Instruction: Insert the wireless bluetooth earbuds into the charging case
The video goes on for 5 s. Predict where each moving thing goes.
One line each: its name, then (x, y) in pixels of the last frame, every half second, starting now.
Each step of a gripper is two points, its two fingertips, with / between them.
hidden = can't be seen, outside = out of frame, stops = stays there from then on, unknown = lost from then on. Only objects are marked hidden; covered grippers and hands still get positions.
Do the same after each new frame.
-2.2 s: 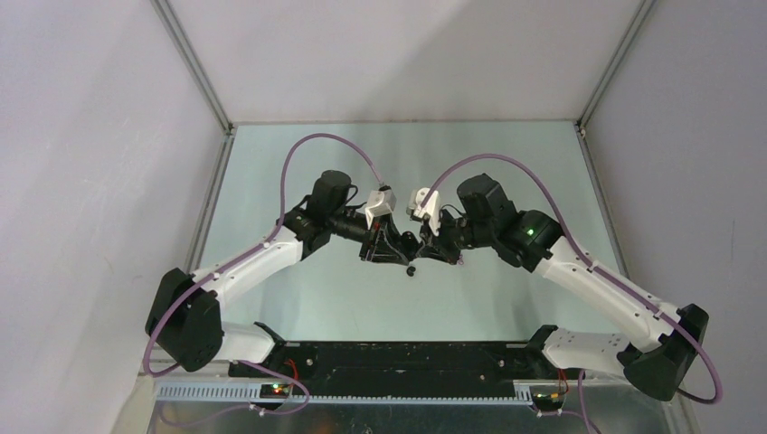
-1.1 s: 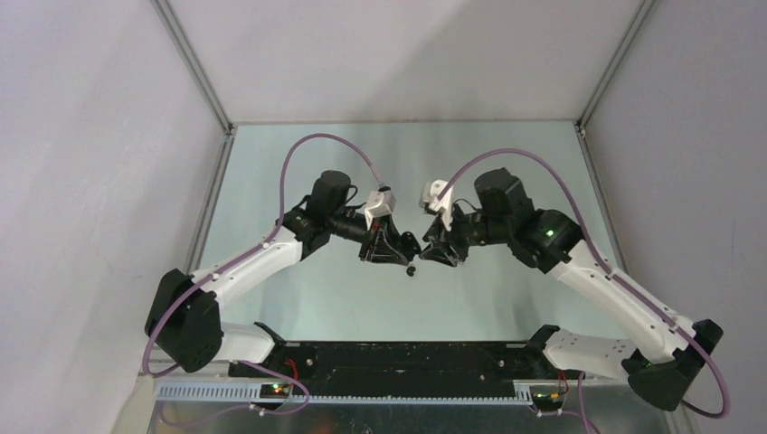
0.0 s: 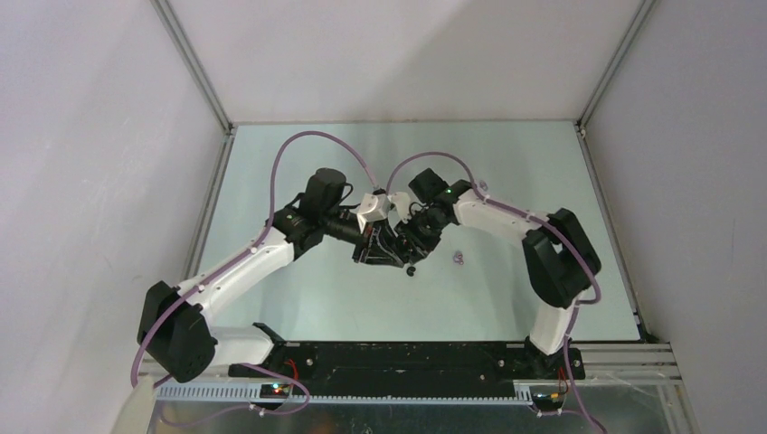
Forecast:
black earbud: (411, 271) (411, 271) (417, 279) (419, 288) (418, 294) stops
robot's right gripper: (411, 261)/(415, 256) (400, 258)/(403, 255) (412, 270)/(414, 269) (420, 282)/(423, 279) (419, 287)/(422, 284) (415, 290)/(419, 287) (417, 285)/(420, 281) (412, 281)/(415, 278) (416, 290)/(418, 286) (416, 295)/(419, 291) (414, 286)/(417, 283)

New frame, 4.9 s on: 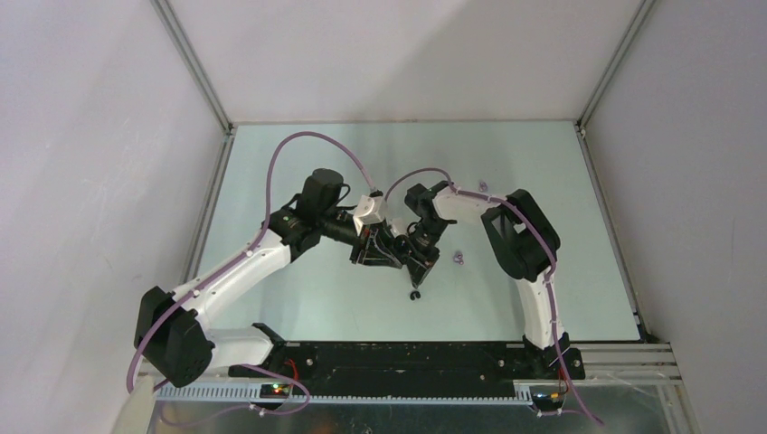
black charging case: (400, 246) (400, 246) (400, 246) (401, 245) (408, 239) (410, 232) (409, 225) stops
black earbud: (415, 295) (415, 296) (416, 297) (423, 281) (446, 209) (441, 196) (427, 201) (412, 207) (406, 209) (401, 214) (402, 216)
robot's left gripper: (405, 257)/(403, 265) (405, 257)/(403, 265) (405, 257)/(403, 265) (405, 257)/(403, 265) (411, 248)/(409, 256) (416, 244)/(415, 251) (418, 234)/(417, 241) (414, 227)/(414, 233) stops
robot's right gripper: (415, 286)/(418, 283) (414, 292)/(416, 289) (414, 296)/(415, 294) (420, 285)/(420, 285) (449, 204)/(449, 204) (426, 180)/(426, 180) (413, 198)/(413, 198) (410, 203)/(410, 203) (404, 207)/(404, 207) (398, 211)/(398, 210) (406, 210)/(410, 200)

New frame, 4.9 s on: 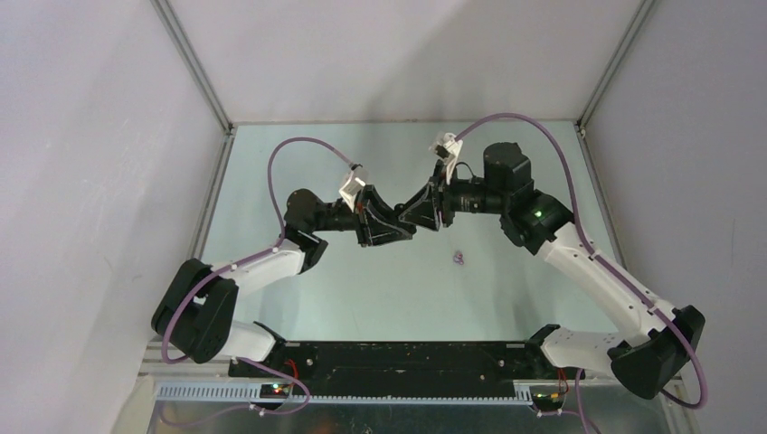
black charging case: (406, 219) (407, 224) (409, 230) (404, 235) (405, 225) (392, 197) stops
robot's left gripper: (413, 227)/(412, 234) (413, 234)/(411, 241) (413, 239)/(411, 247) (412, 239)/(411, 246) (412, 234)/(412, 240) (398, 198)/(401, 200) (393, 211)/(398, 209) (386, 207)/(405, 199) (341, 209)/(362, 210) (281, 237)/(303, 255) (267, 251)/(286, 273)
robot's right gripper: (400, 216)/(404, 206) (411, 203)/(411, 202) (406, 207)/(406, 206) (409, 223)/(409, 223) (419, 215)/(420, 212) (461, 182)/(465, 179) (463, 180)/(468, 177) (463, 184)/(469, 180) (465, 183)/(470, 180) (459, 190)/(465, 185) (460, 191)/(466, 185)

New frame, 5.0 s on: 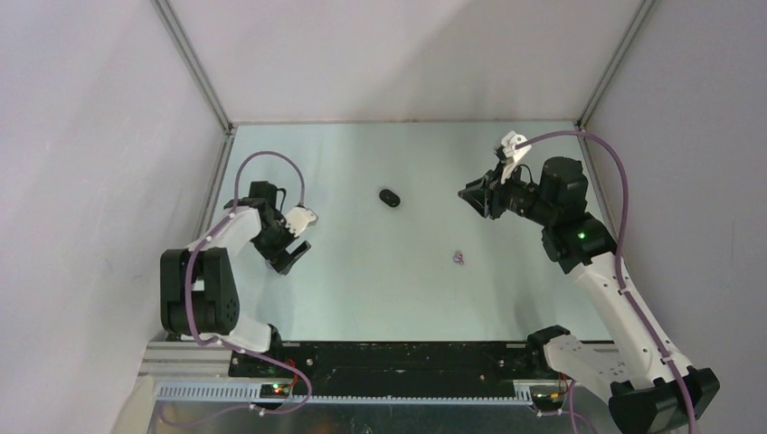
lavender charging case: hidden (282, 260) (339, 222) (384, 195) (408, 194) (415, 199) (419, 201) (426, 207) (428, 224) (430, 241) (439, 228)
robot's left gripper: (267, 250)/(286, 272) (274, 261)/(282, 271) (315, 233)/(323, 245) (385, 182)/(395, 195) (404, 196)/(414, 211) (402, 198)/(412, 213) (402, 196)/(411, 210) (401, 193)/(419, 224) (412, 223)/(413, 256) (418, 235)/(416, 268) (399, 199)/(408, 238)
robot's right gripper: (460, 191)/(466, 185) (462, 190)/(468, 184) (461, 186)/(474, 177) (418, 182)/(432, 174) (413, 191)/(425, 186) (412, 194)/(422, 189) (409, 199)/(414, 196) (420, 196)/(425, 192) (431, 236)/(432, 226) (431, 247)/(431, 237) (449, 229)/(451, 219)

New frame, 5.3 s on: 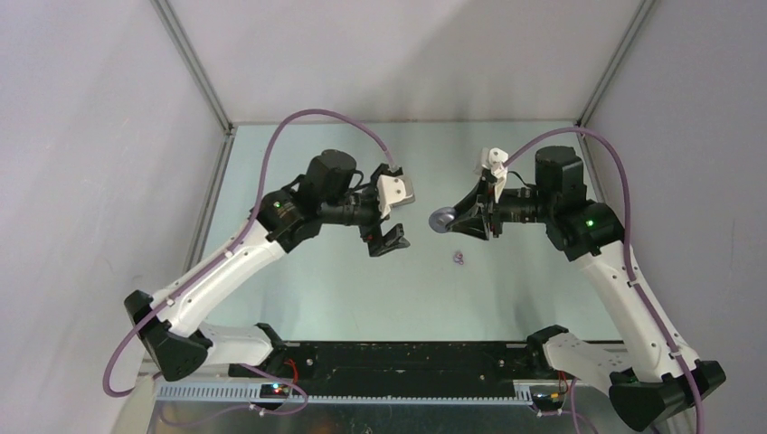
lavender charging case: (442, 219) (435, 234) (427, 245) (425, 250) (424, 251) (429, 249) (432, 244) (428, 236) (427, 226) stops
robot's left gripper: (401, 204)/(410, 243) (411, 231)/(406, 270) (420, 232)/(416, 269) (427, 246)/(424, 272) (426, 252)/(425, 265) (428, 252)/(427, 263) (431, 246)/(432, 255) (428, 240)/(429, 248) (426, 230)/(427, 236) stops
robot's right gripper: (446, 225)/(448, 214) (439, 239)/(440, 228) (431, 249)/(431, 238) (429, 253)/(429, 243) (428, 257)/(428, 246) (430, 259)/(430, 236) (437, 249)/(439, 222) (433, 248)/(437, 219) (429, 235)/(434, 209) (430, 225)/(438, 201) (434, 219)/(443, 197)

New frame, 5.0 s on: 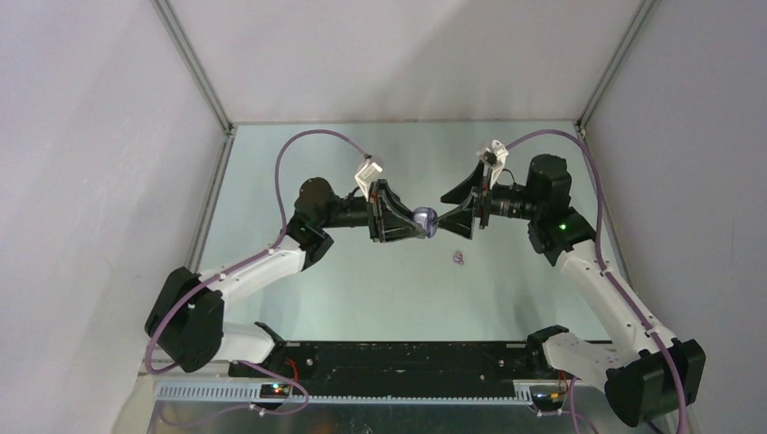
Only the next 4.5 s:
lavender charging case: (424, 222) (423, 223) (424, 223) (426, 228) (427, 228) (427, 228) (428, 224) (431, 235) (434, 247) (433, 255)
robot's left gripper: (425, 226)/(425, 231) (426, 225)/(426, 231) (427, 225)/(426, 232) (430, 233)/(429, 239) (430, 231)/(429, 237) (429, 229)/(428, 242) (427, 231)/(427, 253) (423, 243)/(417, 277) (422, 258)/(412, 293) (425, 258)/(417, 290)
robot's right gripper: (433, 220)/(441, 198) (437, 228)/(441, 204) (428, 233)/(430, 215) (429, 226)/(429, 216) (428, 230)/(428, 219) (428, 230)/(428, 223) (430, 227)/(430, 220) (434, 237)/(435, 230) (436, 248)/(436, 240) (435, 257)/(434, 249)

